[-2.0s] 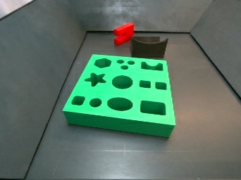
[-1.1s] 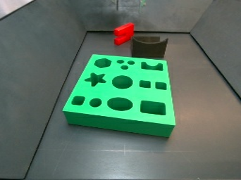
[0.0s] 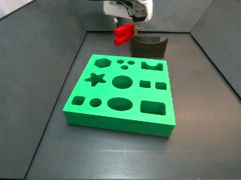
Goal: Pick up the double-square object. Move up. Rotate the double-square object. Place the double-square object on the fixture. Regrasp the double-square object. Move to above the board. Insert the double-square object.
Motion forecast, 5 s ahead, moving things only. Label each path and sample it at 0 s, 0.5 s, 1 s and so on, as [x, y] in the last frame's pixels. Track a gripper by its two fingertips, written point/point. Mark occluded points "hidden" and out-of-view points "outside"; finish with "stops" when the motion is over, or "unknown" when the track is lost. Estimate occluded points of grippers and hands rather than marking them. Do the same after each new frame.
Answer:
red double-square object: [124, 34] [124, 33] [123, 33] [122, 33] [118, 23] [113, 14] [103, 14] [103, 14] [103, 13] stops
gripper: [135, 35]/[119, 32] [129, 36]/[119, 34] [129, 36]/[121, 34] [129, 35]/[122, 34] [130, 26]/[122, 25] [121, 18]/[113, 17] [113, 18]/[105, 16] [112, 19]/[107, 16] [111, 19]/[108, 16] [109, 19]/[110, 16] [107, 19]/[111, 16]

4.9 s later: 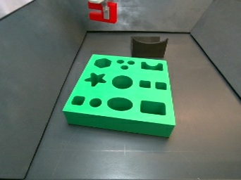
red double-square object: [103, 12] [105, 12] [106, 11] [108, 11] [108, 14] [108, 24] [109, 35] [109, 37] stops
gripper: [107, 19]/[111, 16] [106, 19]/[113, 16] [105, 18]/[114, 16] [104, 18]/[114, 17] [104, 18]/[114, 18] [104, 31]/[114, 30] [105, 41]/[114, 41] [105, 43]/[114, 43] [101, 43]/[118, 43] [100, 35]/[120, 34] [99, 21]/[120, 20]

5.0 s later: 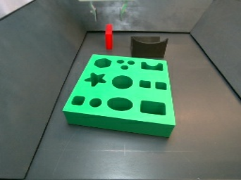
gripper: [99, 21]/[120, 20] [98, 20]/[119, 18] [100, 22]/[118, 17] [102, 23]/[115, 16] [106, 23]/[112, 16] [110, 23]/[108, 16] [113, 23]/[105, 16] [117, 22]/[102, 17] [119, 21]/[99, 18] [120, 20]/[98, 19] [119, 23]/[98, 23]

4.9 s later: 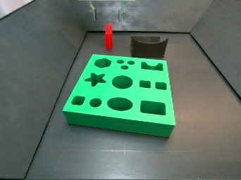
red double-square object: [109, 37] [109, 37] [108, 36] [108, 35] [108, 24] [107, 12] [107, 2] [112, 1] [120, 3] [131, 6] [145, 5]
gripper: [119, 21]/[98, 21] [119, 33]/[98, 33] [119, 43]/[99, 43] [114, 45]/[105, 45] [114, 35]/[104, 35] [114, 24]/[104, 24] [113, 9]/[103, 9] [115, 4]/[105, 4] [127, 13]/[117, 13] [137, 18]/[127, 18] [150, 16]/[139, 17]

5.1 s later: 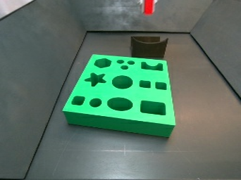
red double-square object: [149, 3] [152, 0] [152, 1] [150, 15] [150, 30] [150, 32] stops
gripper: [154, 12]/[143, 13] [159, 5]/[148, 6] [160, 5]/[148, 6] [157, 22]/[146, 22] [156, 40]/[146, 40] [156, 41]/[146, 41] [164, 37]/[141, 37] [169, 17]/[144, 17] [173, 3]/[145, 2] [173, 1]/outside [172, 2]/outside

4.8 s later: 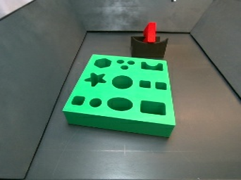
red double-square object: [150, 33] [150, 33] [150, 33] [150, 33] [150, 33] [150, 33] [150, 33] [150, 33] [149, 33] [147, 30] [145, 14]
gripper: [173, 2]/outside [171, 1]/outside outside outside outside [164, 6]/[139, 5] [160, 24]/[137, 24] [158, 37]/[137, 37] [159, 40]/[137, 40] [151, 39]/[141, 39] [150, 21]/[139, 21]

